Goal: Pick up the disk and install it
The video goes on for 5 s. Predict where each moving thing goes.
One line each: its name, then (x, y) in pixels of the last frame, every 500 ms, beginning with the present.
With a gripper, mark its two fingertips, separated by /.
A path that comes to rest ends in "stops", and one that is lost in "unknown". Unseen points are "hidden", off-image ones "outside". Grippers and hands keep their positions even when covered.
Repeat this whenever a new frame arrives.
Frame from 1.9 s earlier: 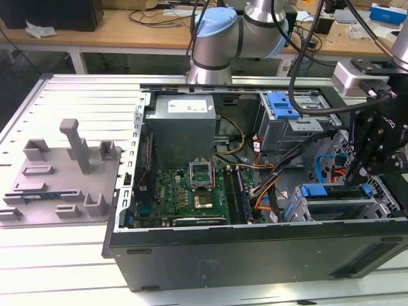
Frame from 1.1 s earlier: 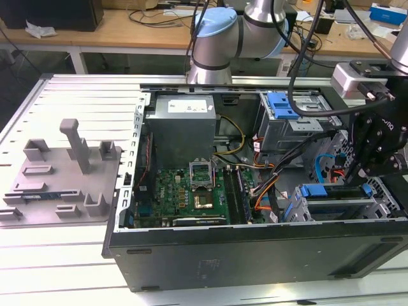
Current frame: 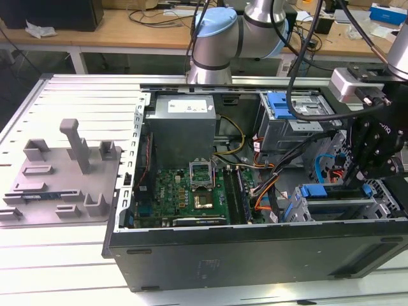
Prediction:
gripper: (351, 181)/(353, 184) (351, 180)/(353, 184) (351, 181)/(353, 184) (351, 181)/(353, 184) (350, 183)/(352, 186) (354, 175)/(358, 182) (361, 165)/(366, 172) (361, 165)/(366, 171) (361, 165)/(366, 172) (361, 165)/(366, 172) (363, 162)/(369, 168)

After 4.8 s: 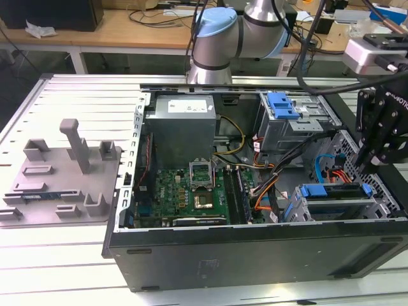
gripper: (362, 164)/(367, 171) (366, 155)/(371, 162) (360, 145)/(365, 151) (359, 144)/(364, 149) (350, 143)/(359, 150) (348, 143)/(356, 150) (344, 145)/(351, 152) (342, 148)/(349, 154) (343, 154)/(350, 160) stops

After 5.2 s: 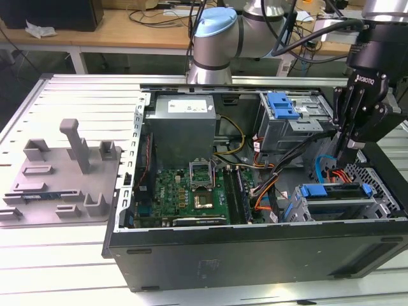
gripper: (340, 156)/(347, 162) (341, 157)/(345, 161) (341, 157)/(345, 161) (340, 156)/(344, 160) (340, 158)/(342, 159) (341, 158)/(343, 160) (341, 161)/(343, 163) (342, 161)/(344, 164) (345, 161)/(347, 163) (345, 161)/(346, 164) (346, 165)/(348, 168)

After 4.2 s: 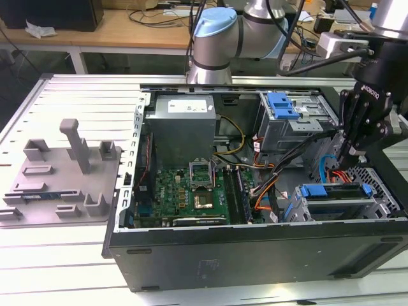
gripper: (345, 161)/(347, 163) (345, 163)/(347, 165) (345, 165)/(347, 168) (343, 167)/(344, 170) (343, 170)/(344, 173) (343, 170)/(344, 173) (343, 171)/(345, 174) (343, 172)/(345, 175) (343, 173)/(345, 177) (343, 175)/(344, 178) (342, 177)/(344, 180)

